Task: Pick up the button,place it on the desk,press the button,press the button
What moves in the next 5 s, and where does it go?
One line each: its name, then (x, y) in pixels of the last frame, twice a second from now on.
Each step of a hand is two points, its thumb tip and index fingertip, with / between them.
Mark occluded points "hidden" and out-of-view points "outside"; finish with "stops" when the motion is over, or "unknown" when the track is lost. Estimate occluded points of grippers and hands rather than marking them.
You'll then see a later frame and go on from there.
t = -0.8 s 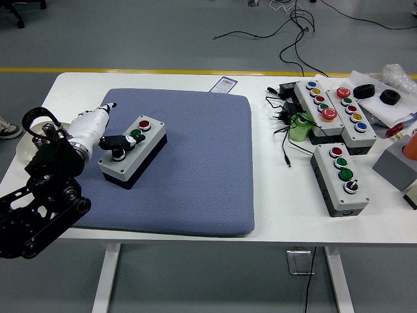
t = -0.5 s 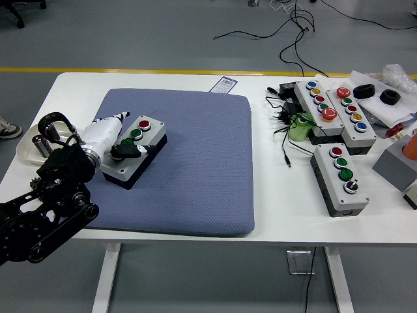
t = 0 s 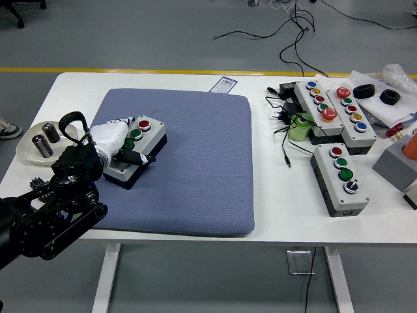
grey four-button control box: (133, 151) (128, 150) (126, 140) (135, 142) (157, 161) (162, 173) (159, 177) stops
white and black robot hand: (155, 159)/(134, 119) (139, 167)/(132, 121) (132, 158)/(127, 111) (139, 160)/(138, 113) (155, 178)/(174, 135) (160, 193)/(185, 151) (162, 195)/(184, 148) (174, 166)/(184, 110) (187, 139)/(180, 84) (184, 172)/(170, 151) (181, 186)/(168, 166)

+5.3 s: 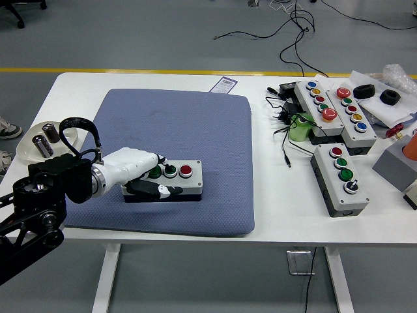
white and black robot hand: (182, 190)/(169, 168) (195, 186)/(182, 165) (195, 187)/(182, 166) (186, 148)/(176, 129) (150, 80)/(148, 66) (74, 67)/(87, 48) (68, 67)/(83, 66) stops

